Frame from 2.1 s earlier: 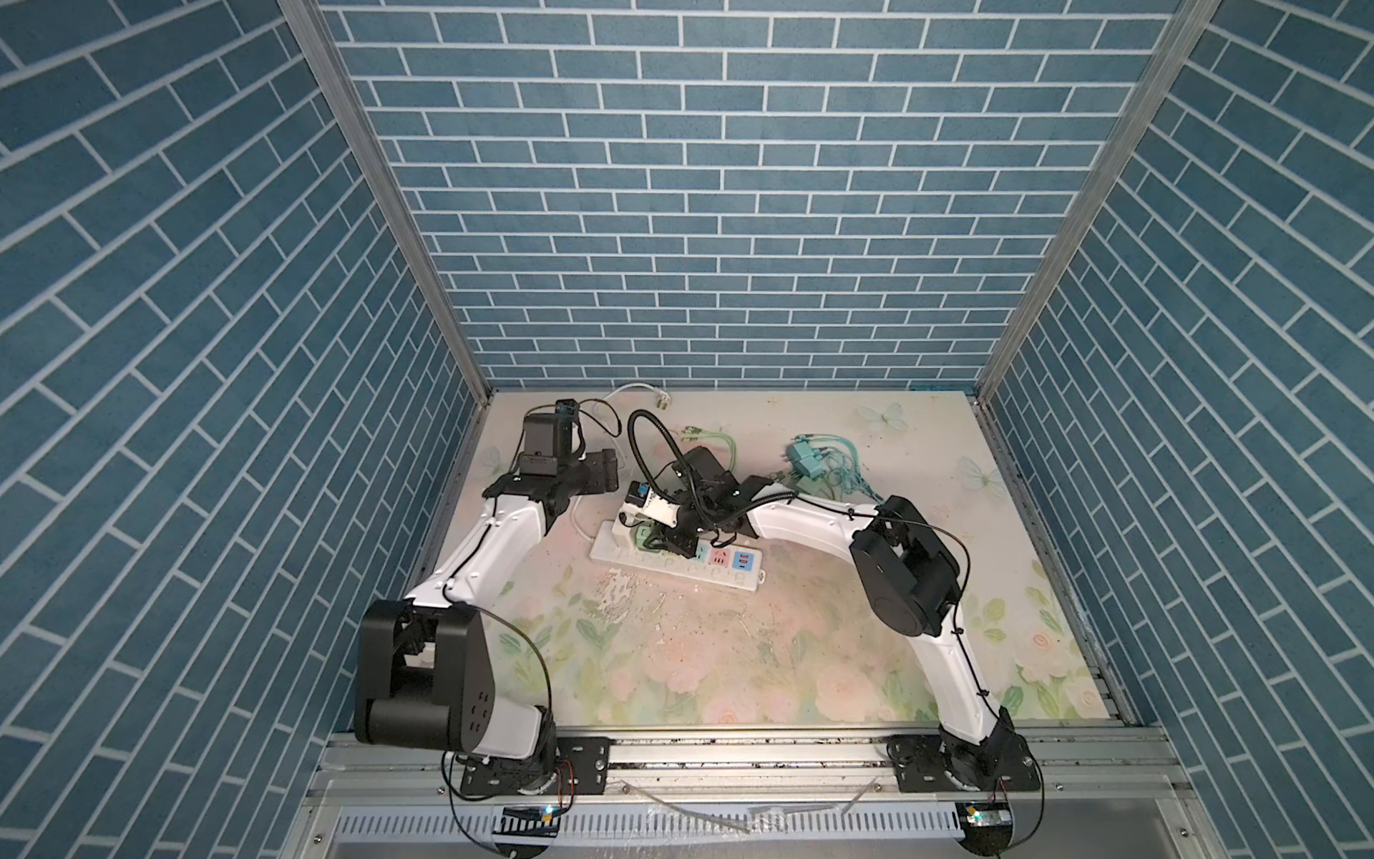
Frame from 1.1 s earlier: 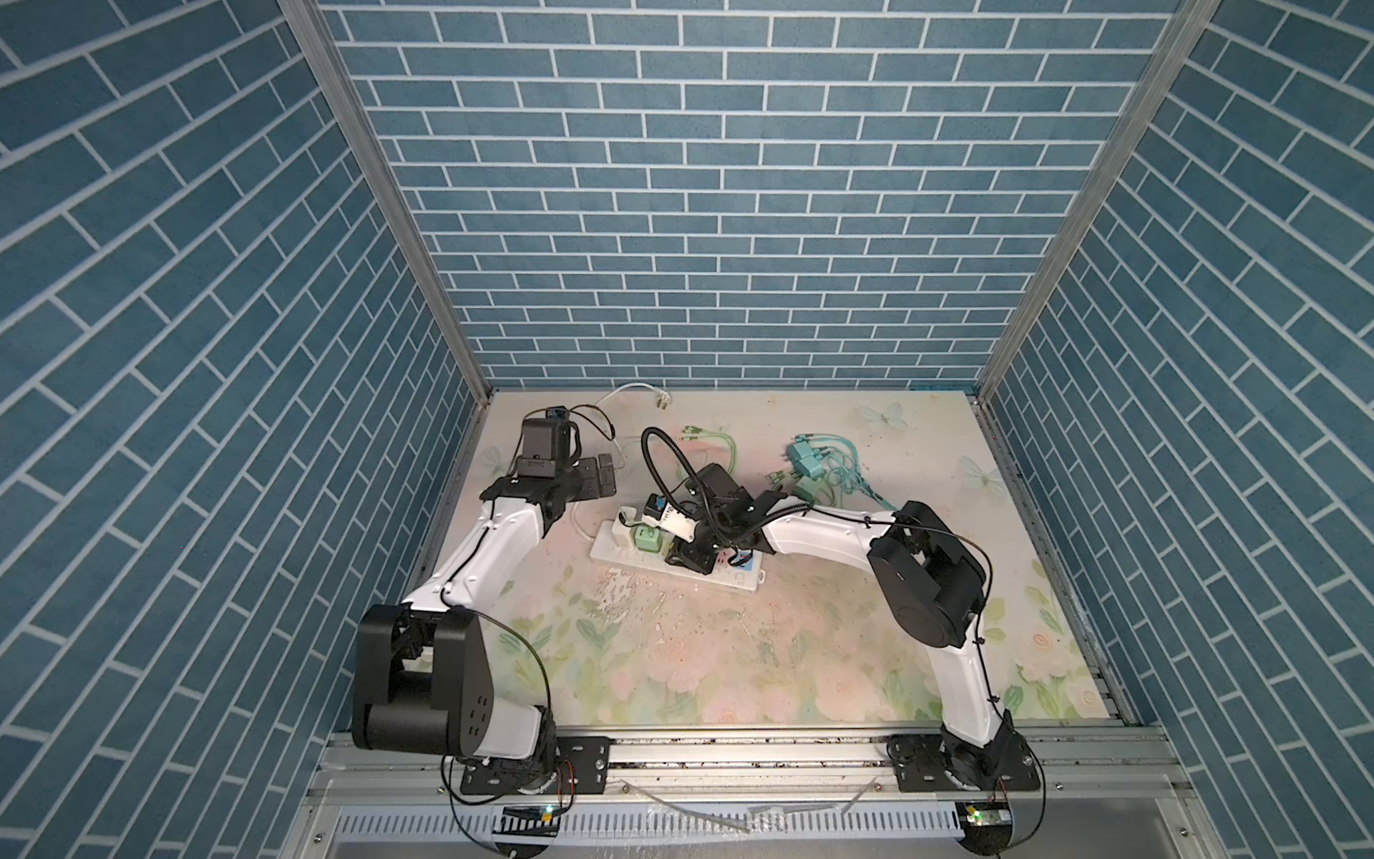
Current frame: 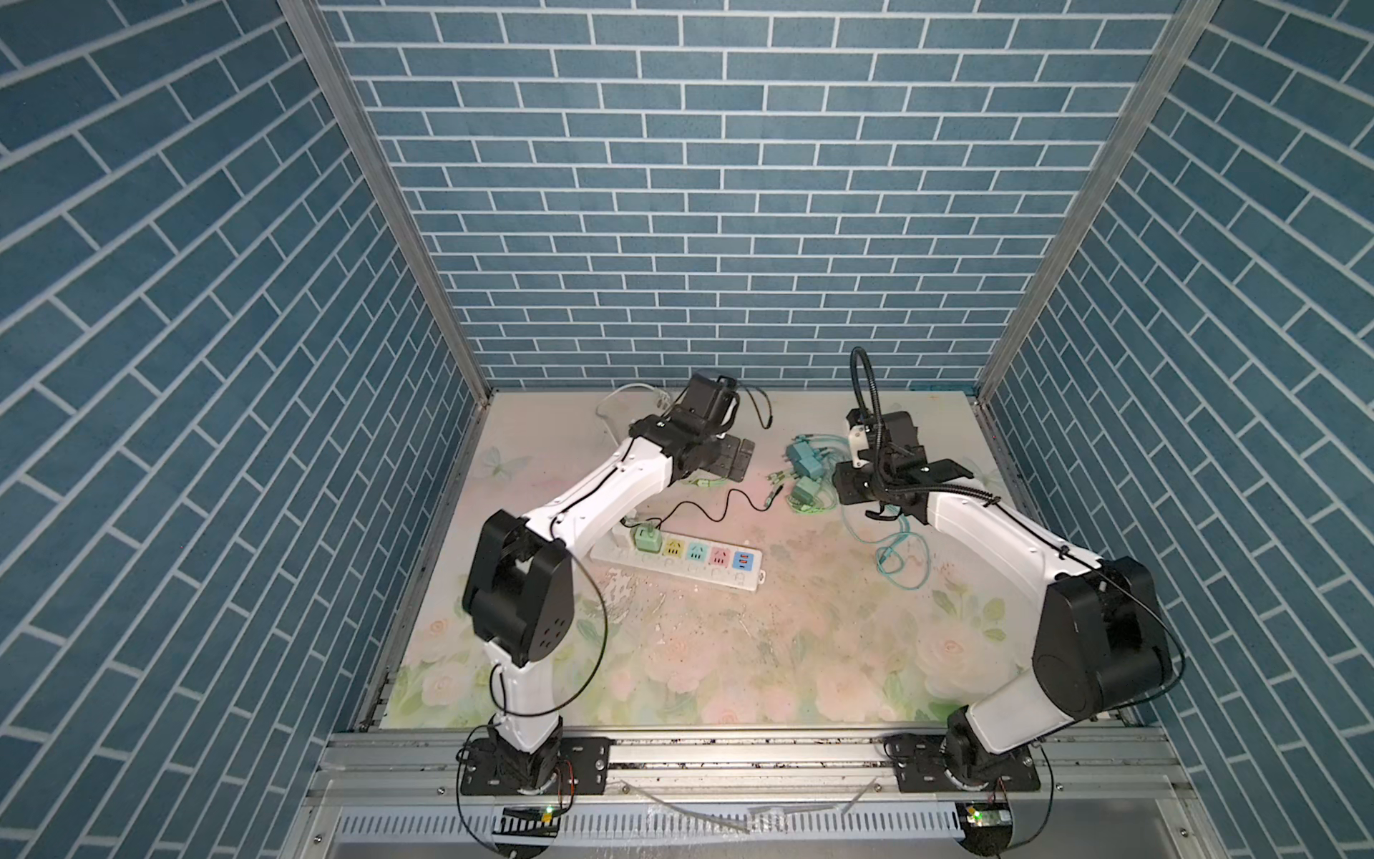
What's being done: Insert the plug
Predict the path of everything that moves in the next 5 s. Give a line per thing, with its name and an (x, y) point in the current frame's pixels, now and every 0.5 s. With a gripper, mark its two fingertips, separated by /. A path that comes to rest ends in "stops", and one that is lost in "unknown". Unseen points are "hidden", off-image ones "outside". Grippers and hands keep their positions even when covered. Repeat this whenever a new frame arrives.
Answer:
green plug with green cable: (809, 492) (809, 492) hidden hidden hidden hidden (691, 381) (670, 332) (759, 360) (781, 414) (802, 467)
teal plug with teal cable: (807, 468) hidden hidden hidden hidden hidden (753, 468) (713, 498) (713, 498) hidden hidden
robot's left gripper: (695, 439)/(744, 456) (769, 454)/(811, 477) (783, 473)/(821, 495) (789, 485)/(819, 502) (796, 488)/(814, 498) (811, 477)/(829, 494) (674, 399)/(697, 409) (647, 341)/(674, 349) (749, 359)/(770, 368) (804, 455)/(818, 472) (811, 485)/(822, 508)
robot's right gripper: (835, 479)/(854, 476) (881, 490)/(901, 492) (882, 507)/(901, 510) (886, 514)/(905, 517) (888, 514)/(907, 516) (894, 514)/(914, 517) (883, 509)/(902, 514) (872, 509)/(890, 514) (884, 521)/(904, 527) (877, 523)/(894, 529) (846, 520)/(858, 528)

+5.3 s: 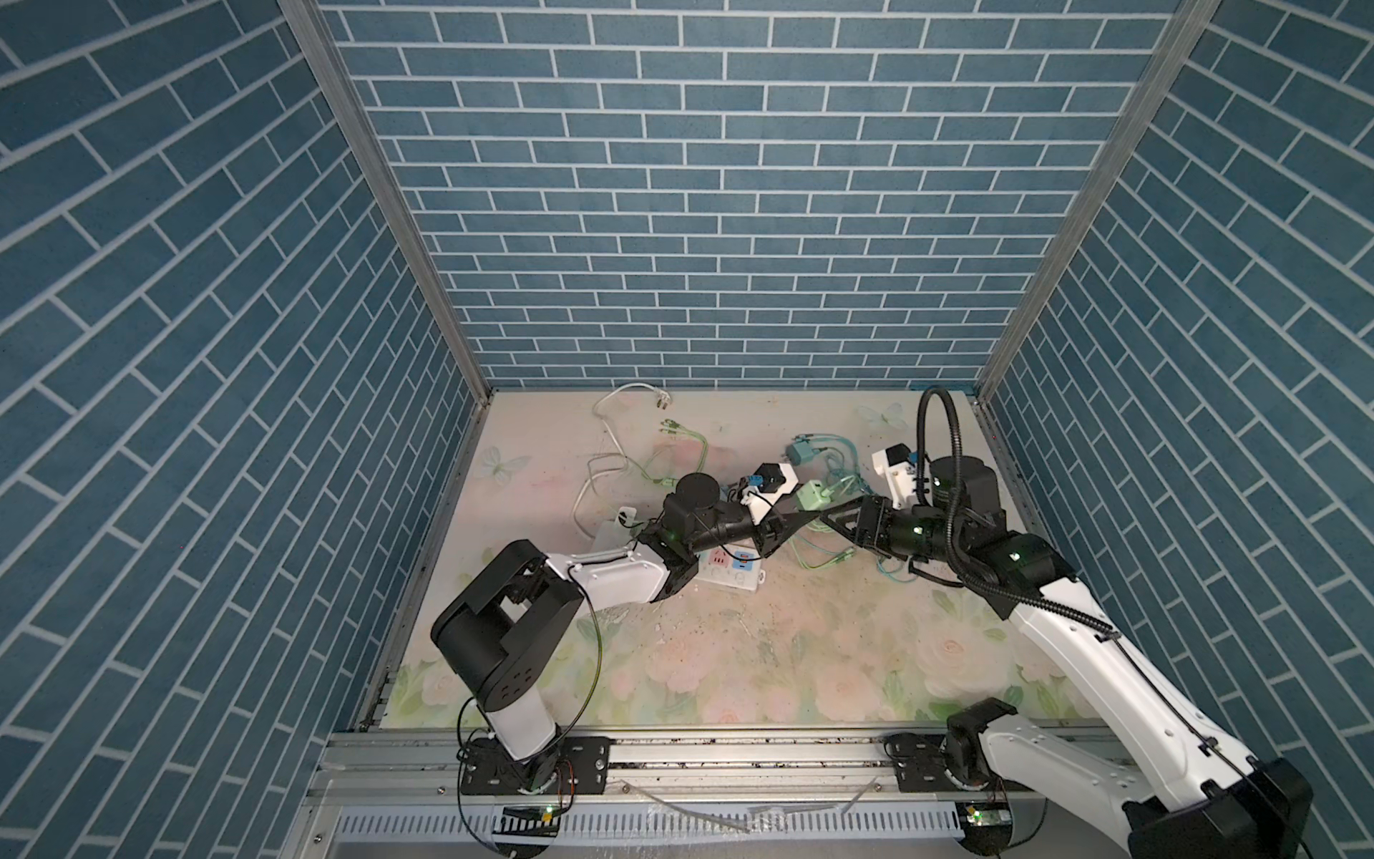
green plug with green cable: (814, 496) (811, 501) (809, 503) (809, 504) (841, 455) (815, 395) (719, 438) (711, 543) (692, 545) (676, 539) (669, 537)
robot's left gripper: (808, 490)/(819, 513) (803, 497)/(814, 521) (804, 499)/(814, 522) (804, 499)/(814, 523) (774, 472)/(806, 524) (660, 481)/(716, 512) (541, 533)/(608, 541) (522, 535)/(593, 537) (515, 526)/(588, 526) (506, 526)/(580, 526) (504, 526)/(578, 525)
robot's right gripper: (823, 515)/(836, 522) (806, 506)/(823, 509) (801, 509)/(818, 511) (799, 508)/(809, 508) (832, 483)/(843, 484) (823, 356)/(834, 359) (715, 435)/(721, 435) (709, 552)/(716, 544) (685, 553)/(690, 544) (666, 546)/(670, 535) (664, 542)/(668, 531)

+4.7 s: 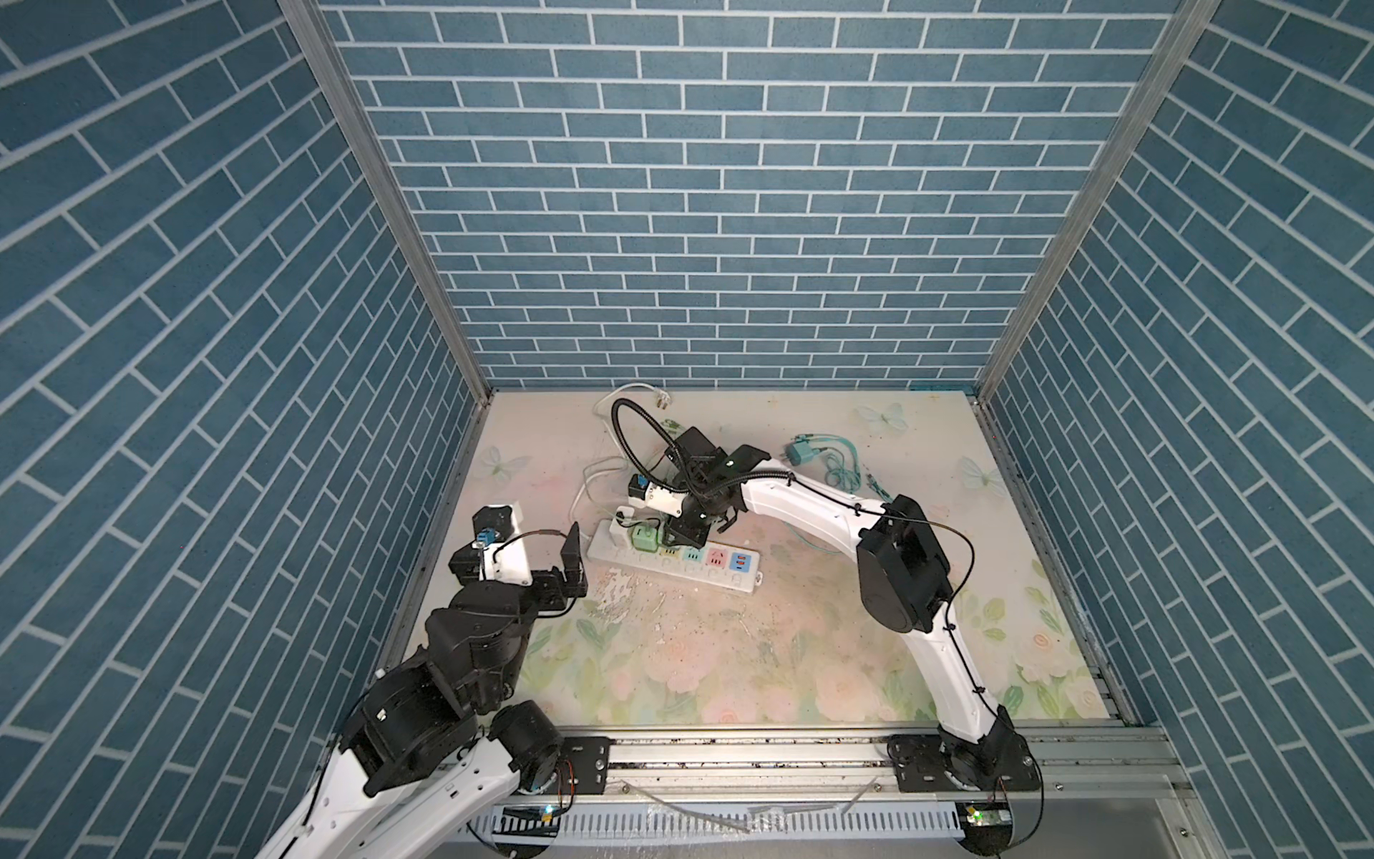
robot's left gripper: (505, 526)/(579, 526) (506, 526)/(580, 525) (507, 526)/(581, 526) (508, 527)/(582, 526) (509, 527)/(582, 527) (504, 527)/(578, 526) (505, 531)/(578, 526) (514, 533)/(586, 528) (621, 487)/(676, 503) (739, 471)/(764, 483) (731, 474)/(757, 479)
robot's right gripper: (665, 543)/(668, 532) (663, 546)/(667, 534) (665, 545)/(669, 533) (663, 547)/(667, 535) (662, 551)/(667, 539) (650, 549)/(655, 537) (646, 556)/(656, 538) (660, 535)/(672, 517) (747, 514)/(763, 501) (812, 518)/(832, 511) (817, 519)/(836, 513)

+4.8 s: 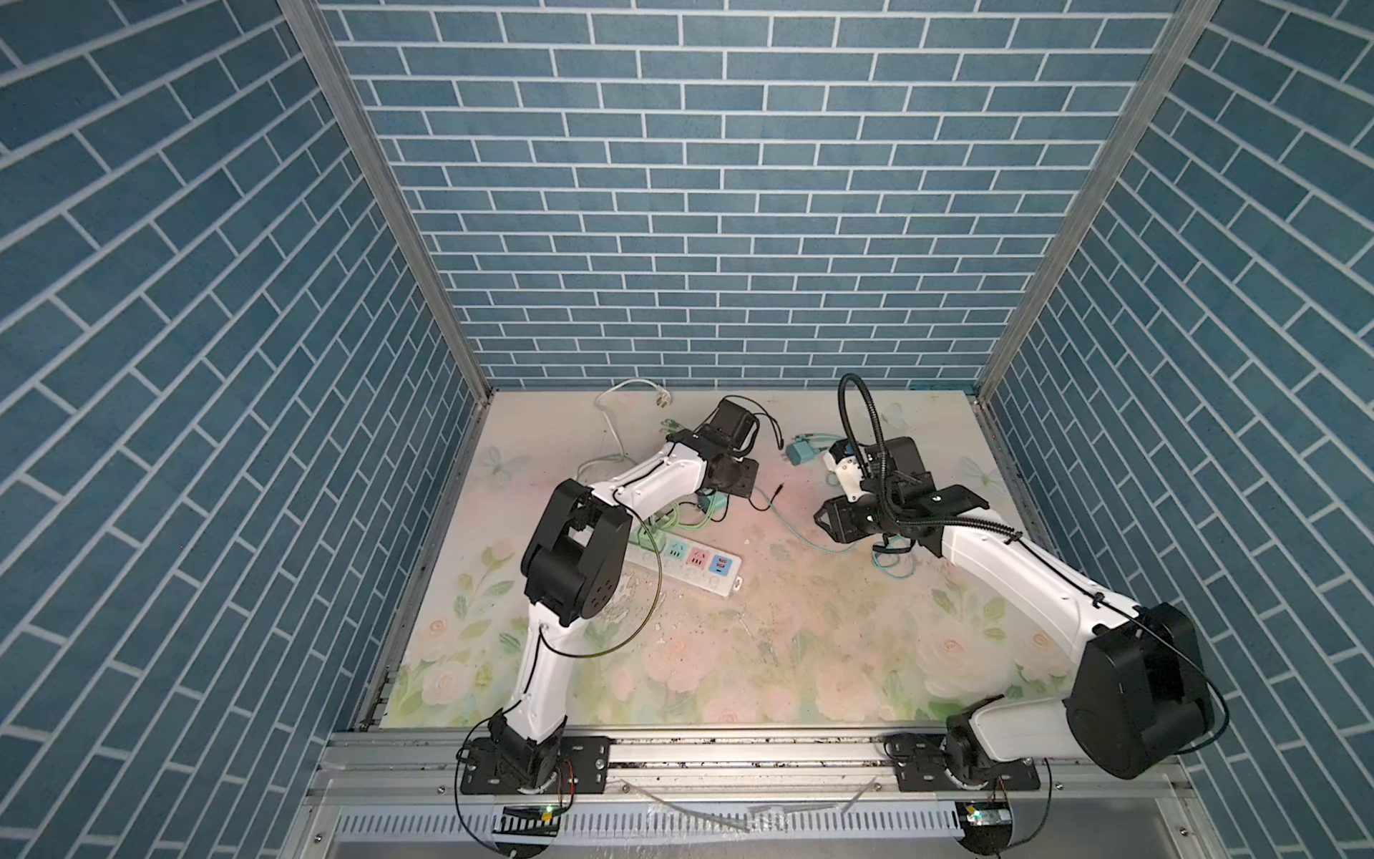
teal plug with teal cable: (713, 500) (713, 500) hidden hidden hidden hidden hidden hidden hidden (799, 466) (794, 477)
robot's left gripper: (727, 477)/(752, 483) (728, 489)/(753, 493) (709, 494)/(736, 499) (698, 499)/(725, 505) (700, 499)/(725, 509) (700, 494)/(725, 506) (703, 496)/(724, 507) (714, 471)/(733, 480) (755, 359)/(777, 366) (799, 446)/(817, 462) (786, 493)/(803, 515)
robot's right gripper: (817, 518)/(837, 512) (817, 518)/(836, 513) (815, 519)/(833, 514) (812, 521)/(829, 516) (811, 522)/(828, 517) (811, 523)/(828, 518) (811, 524)/(827, 519) (823, 519)/(840, 515) (878, 508)/(897, 509) (876, 513)/(892, 518) (807, 526)/(818, 527)

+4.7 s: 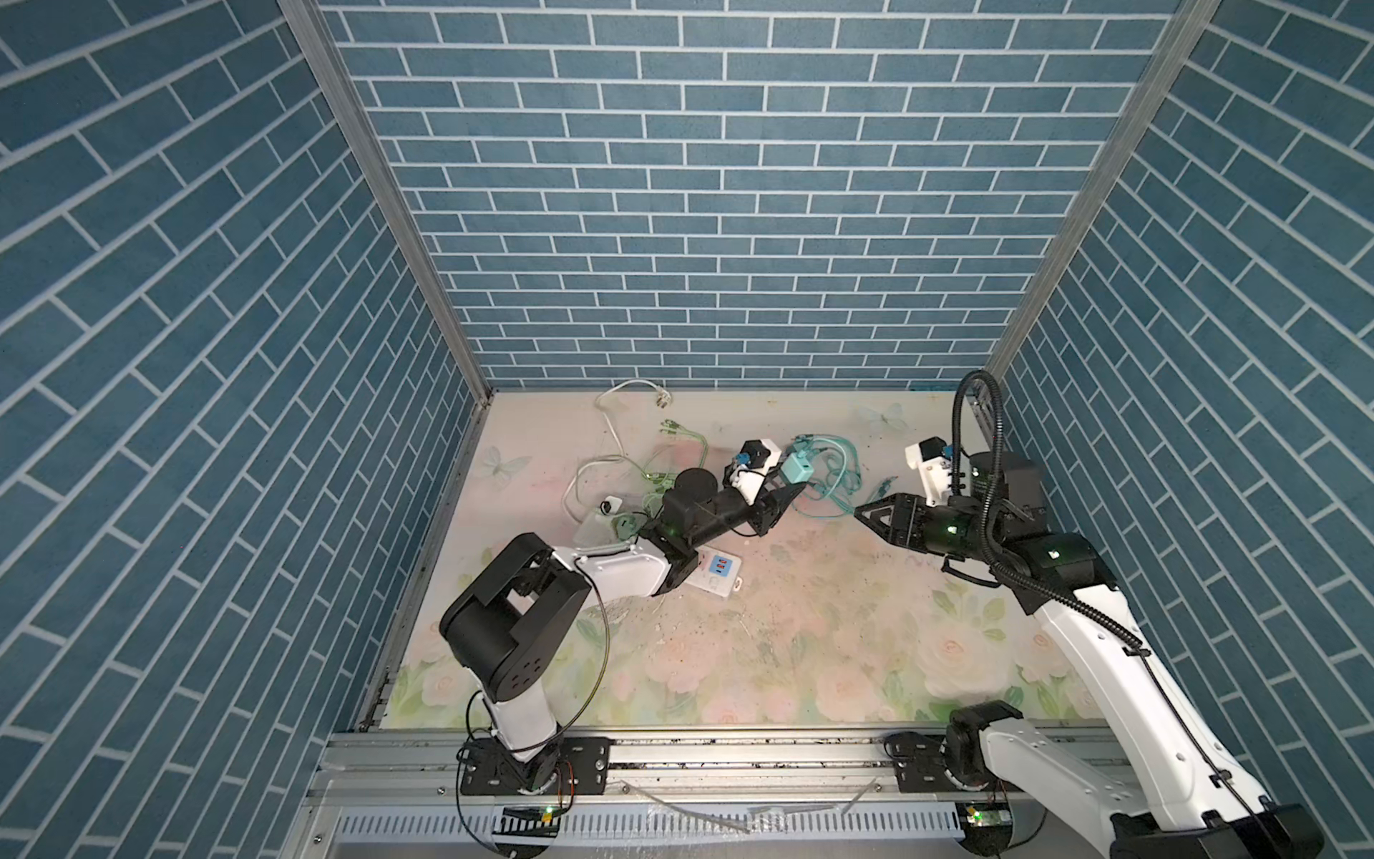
teal plug with teal cable: (799, 466) (792, 482) (786, 498) (786, 500) (787, 502) (788, 505) (801, 505) hidden (695, 490) (684, 551) (677, 550)
robot's left gripper: (787, 466)/(804, 483) (779, 494)/(796, 516) (774, 493)/(791, 515) (777, 494)/(794, 516) (778, 495)/(795, 517) (779, 496)/(796, 518) (760, 477)/(802, 524) (625, 463)/(690, 483) (524, 529)/(592, 518) (507, 547)/(574, 529) (492, 549)/(561, 529)
robot's right gripper: (856, 511)/(869, 516) (795, 511)/(807, 512) (798, 502)/(812, 501) (795, 504)/(809, 501) (784, 504)/(801, 501) (782, 505)/(793, 502) (798, 507)/(810, 503) (795, 460)/(805, 451) (698, 491)/(704, 480) (681, 565)/(685, 553) (672, 553)/(677, 541)

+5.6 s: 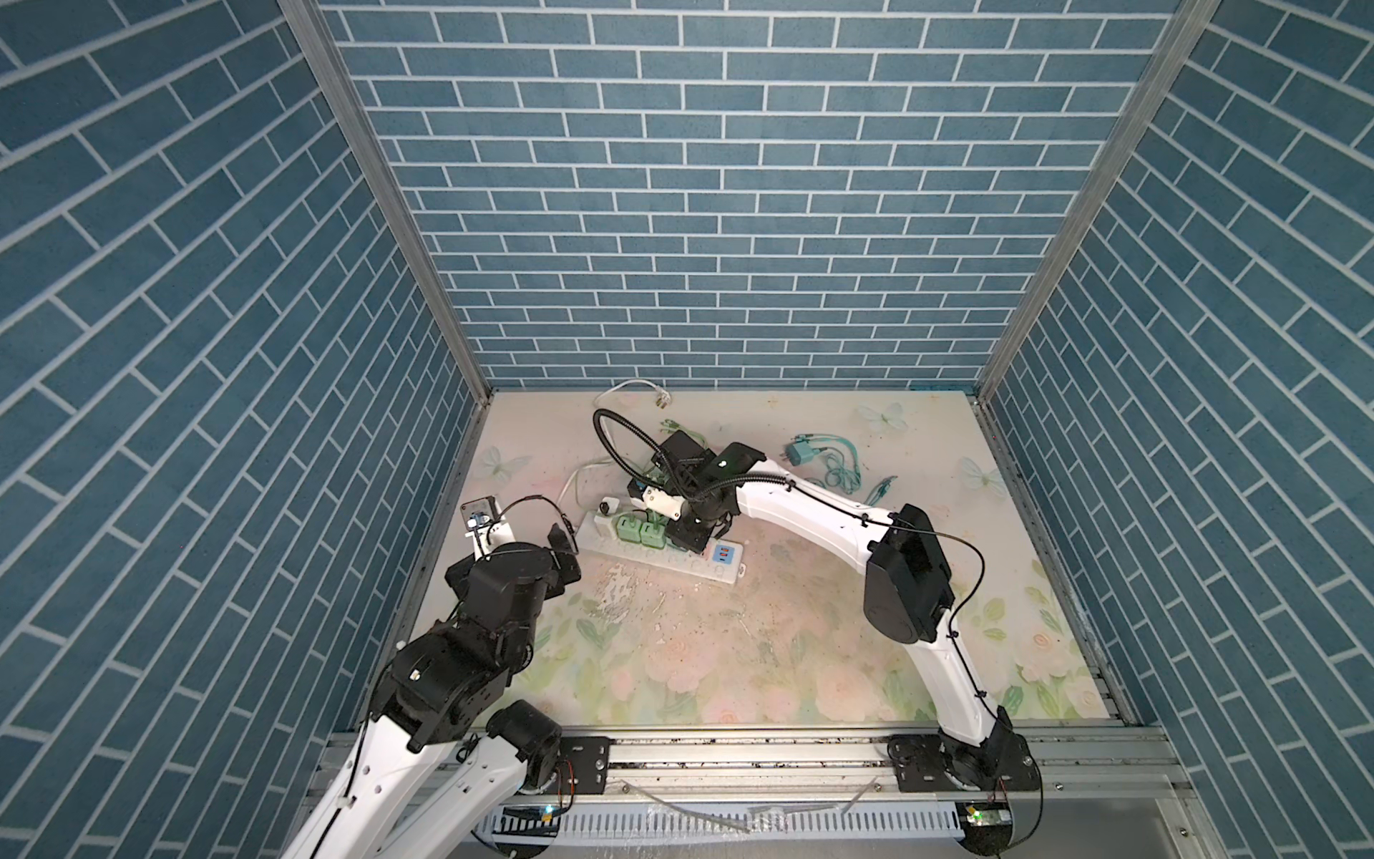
robot's left gripper: (489, 550)/(558, 528) (489, 547)/(559, 527) (489, 546)/(559, 525) (487, 546)/(557, 525) (483, 548)/(552, 525) (492, 546)/(561, 527) (504, 548)/(572, 531) (514, 547)/(581, 532) (533, 533)/(599, 521) (568, 512)/(632, 505) (694, 431)/(748, 447)
robot's right gripper: (677, 541)/(683, 529) (673, 539)/(679, 528) (673, 544)/(679, 533) (672, 547)/(677, 536) (669, 556)/(674, 544) (669, 555)/(674, 543) (673, 566)/(681, 549) (690, 552)/(699, 536) (703, 588)/(710, 574) (740, 605)/(746, 592) (813, 532)/(826, 525)

